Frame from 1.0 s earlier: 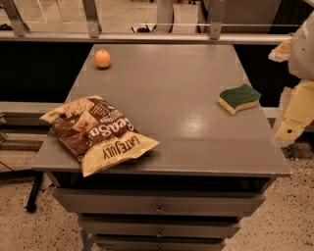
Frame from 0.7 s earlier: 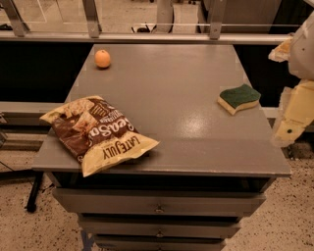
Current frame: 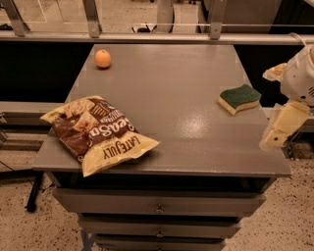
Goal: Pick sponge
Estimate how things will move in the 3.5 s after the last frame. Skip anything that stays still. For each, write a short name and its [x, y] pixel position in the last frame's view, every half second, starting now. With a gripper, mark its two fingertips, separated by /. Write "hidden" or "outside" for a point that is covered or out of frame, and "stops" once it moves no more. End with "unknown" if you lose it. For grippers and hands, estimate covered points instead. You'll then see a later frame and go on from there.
green and yellow sponge: [239, 99] [239, 99] [239, 99] [239, 99] [239, 97] [240, 94] [238, 92] [224, 82]
robot gripper: [265, 147]/[264, 75] [254, 136]/[260, 76] [246, 125]/[257, 75] [248, 115]/[262, 78] [249, 105]/[259, 88] [252, 99]/[257, 90] [253, 95]/[257, 87] [241, 87]/[245, 79]

